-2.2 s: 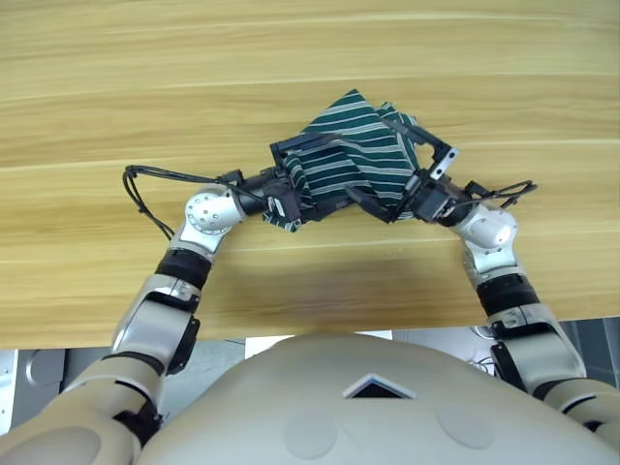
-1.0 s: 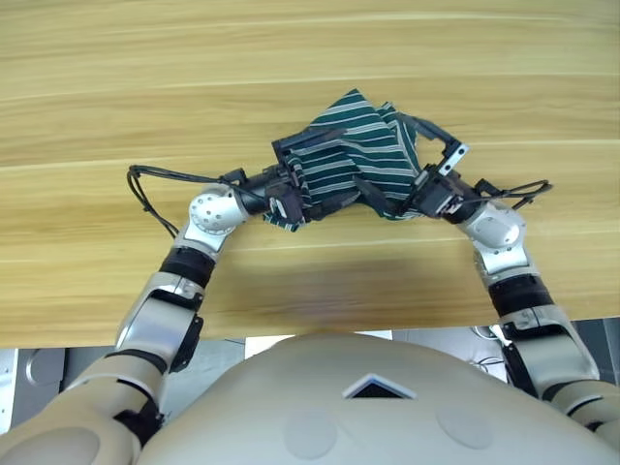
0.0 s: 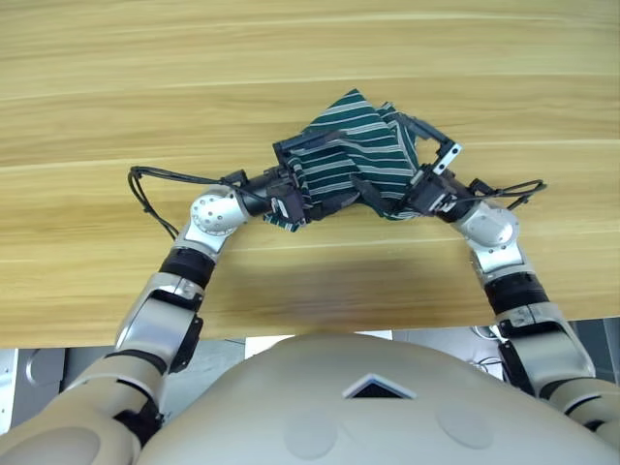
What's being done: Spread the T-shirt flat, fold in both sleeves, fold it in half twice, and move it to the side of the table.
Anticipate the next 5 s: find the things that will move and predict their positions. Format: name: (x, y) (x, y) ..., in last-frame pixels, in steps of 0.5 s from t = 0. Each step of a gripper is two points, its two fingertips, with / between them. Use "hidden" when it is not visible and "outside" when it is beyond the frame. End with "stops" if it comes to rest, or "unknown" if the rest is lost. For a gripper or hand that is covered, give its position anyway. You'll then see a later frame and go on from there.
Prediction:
green striped T-shirt: (353, 164) (348, 163) (344, 162) (342, 163) (346, 168) (350, 172) (351, 172) (351, 172) (343, 166) (333, 158) (331, 183)
left gripper: (347, 133)/(360, 194) (320, 134)/(326, 191) (292, 136)/(292, 188) (265, 125)/(264, 177) (236, 96)/(245, 154) (207, 67)/(226, 131) (222, 109)/(232, 161) (247, 169)/(244, 204) (242, 154)/(239, 178) (230, 120)/(229, 134) (182, 123)/(182, 129)
right gripper: (392, 114)/(350, 176) (399, 121)/(369, 180) (405, 128)/(388, 184) (425, 125)/(411, 180) (467, 108)/(440, 164) (508, 92)/(470, 148) (476, 133)/(449, 176) (425, 188)/(416, 217) (423, 187)/(419, 207) (434, 172)/(432, 184) (443, 160)/(442, 166)

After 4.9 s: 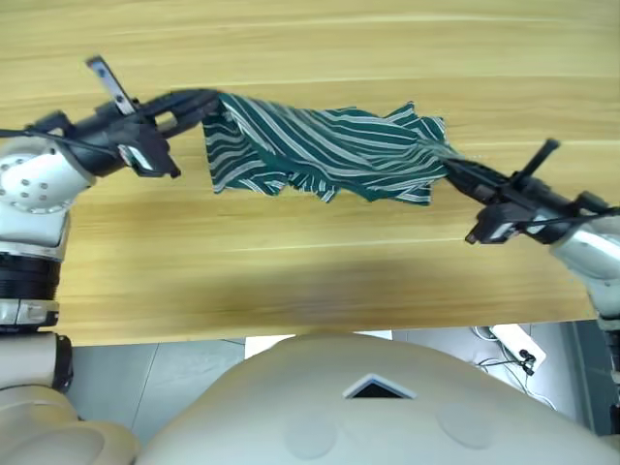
green striped T-shirt: (325, 151) (351, 254) (361, 122) (368, 18) (351, 100) (353, 224) (321, 158) (289, 13) (341, 66) (350, 106) (348, 131)
left gripper: (221, 93)/(221, 99) (94, 180)/(94, 189) (215, 56)/(215, 62) outside (236, 148)/(236, 152) (232, 229)/(231, 234) outside outside (233, 105)/(234, 110) (250, 176)/(251, 180) (252, 209)/(253, 217)
right gripper: (443, 160)/(442, 166) outside (508, 60)/(508, 67) outside (447, 175)/(446, 180) (463, 253)/(462, 259) outside outside (437, 102)/(437, 108) (445, 187)/(444, 193) (437, 217)/(431, 232)

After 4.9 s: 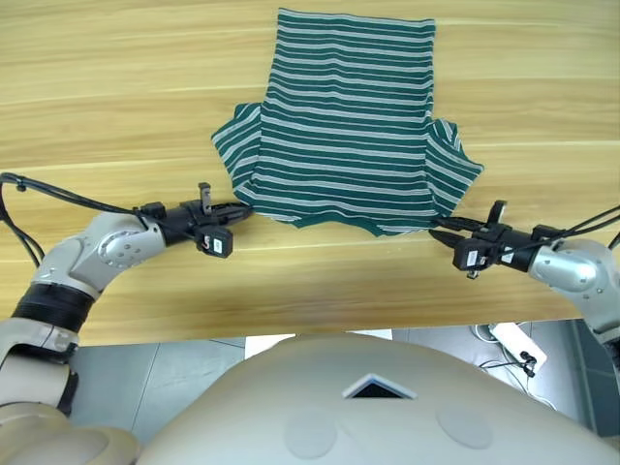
green striped T-shirt: (348, 131) (348, 131) (349, 131) (355, 152) (355, 152) (355, 152) (355, 152) (355, 152) (355, 152) (358, 152) (361, 152)
left gripper: (252, 205)/(253, 210) (255, 223)/(255, 242) (234, 193)/(241, 215) (219, 176)/(222, 200) (210, 149)/(207, 179) (219, 138)/(214, 163) (227, 147)/(225, 154) (227, 145)/(226, 150) (232, 141)/(231, 146) (255, 140)/(254, 145) (278, 146)/(277, 151)
right gripper: (432, 220)/(428, 231) (454, 206)/(443, 240) (410, 145)/(388, 201) (418, 175)/(396, 233) (425, 167)/(397, 226) (422, 171)/(394, 231) (422, 175)/(392, 233) (418, 179)/(392, 237) (415, 181)/(390, 238) stops

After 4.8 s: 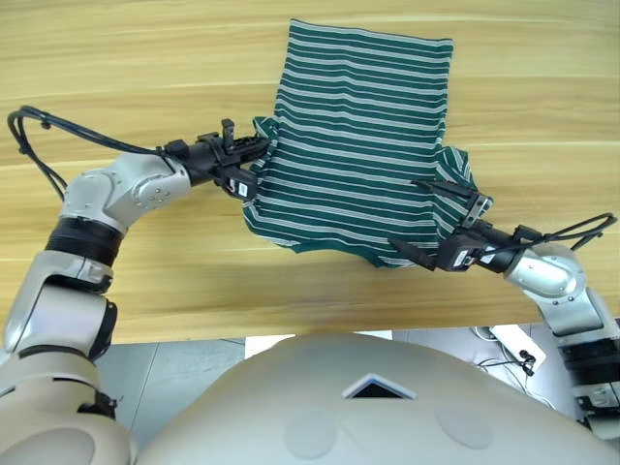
left gripper: (270, 140)/(269, 145) (291, 155)/(290, 159) (301, 159)/(300, 163) (308, 164)/(307, 168) (313, 166)/(308, 179) (319, 152)/(314, 182) (320, 145)/(317, 181) (319, 146)/(315, 181) (319, 146)/(315, 181) (319, 146)/(315, 181) (313, 148)/(308, 184)
right gripper: (411, 181)/(387, 238) (410, 180)/(387, 238) (410, 180)/(387, 238) (410, 180)/(387, 238) (417, 176)/(389, 234) (485, 163)/(449, 216) (511, 166)/(482, 213) (494, 185)/(481, 212) (485, 197)/(482, 205) (444, 191)/(444, 196) (397, 184)/(397, 191)

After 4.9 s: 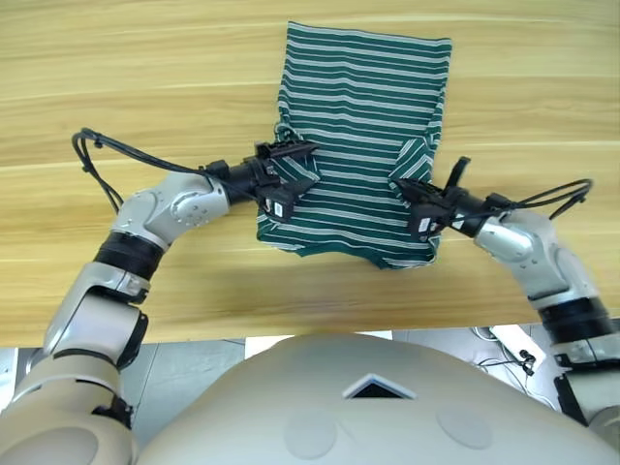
green striped T-shirt: (356, 146) (356, 150) (356, 154) (356, 157) (356, 157) (356, 157) (356, 157) (351, 169) (340, 200) (344, 161) (341, 135)
left gripper: (320, 145)/(315, 181) (284, 161)/(281, 196) (248, 176)/(246, 212) (225, 191)/(223, 227) (250, 208)/(244, 243) (261, 220)/(255, 246) (263, 229)/(260, 241) (258, 244)/(257, 249) (243, 269)/(242, 275) (233, 150)/(233, 155) (237, 93)/(237, 98)
right gripper: (394, 180)/(394, 185) (408, 197)/(406, 216) (423, 215)/(418, 247) (432, 232)/(426, 272) (425, 247)/(421, 274) (421, 254)/(419, 271) (421, 256)/(421, 266) (428, 263)/(428, 269) (446, 278)/(446, 284) (460, 149)/(459, 154) (442, 84)/(439, 90)

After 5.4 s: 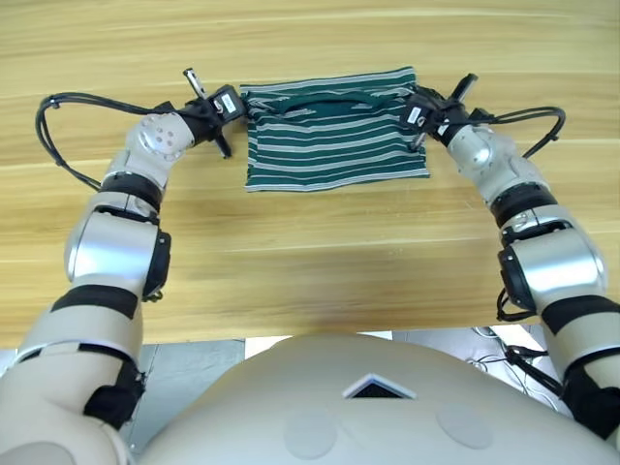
green striped T-shirt: (333, 131) (327, 124) (327, 125) (322, 164) (322, 164) (356, 156) (398, 149) stops
left gripper: (248, 101)/(248, 107) (197, 58)/(210, 59) (156, 21)/(175, 21) (153, 17)/(172, 19) (157, 15)/(177, 16) (172, 16)/(191, 18) (203, 28)/(220, 35) (282, 102)/(291, 126) (332, 214)/(320, 248) (346, 201)/(332, 235) (353, 204)/(337, 231)
right gripper: (412, 87)/(408, 93) (443, 69)/(422, 92) (418, 91)/(395, 141) (354, 157)/(340, 217) (279, 111)/(267, 166) (324, 86)/(296, 113) (437, 57)/(383, 76) (473, 54)/(427, 118) (455, 219)/(449, 261) (452, 206)/(447, 239) (452, 214)/(450, 231)

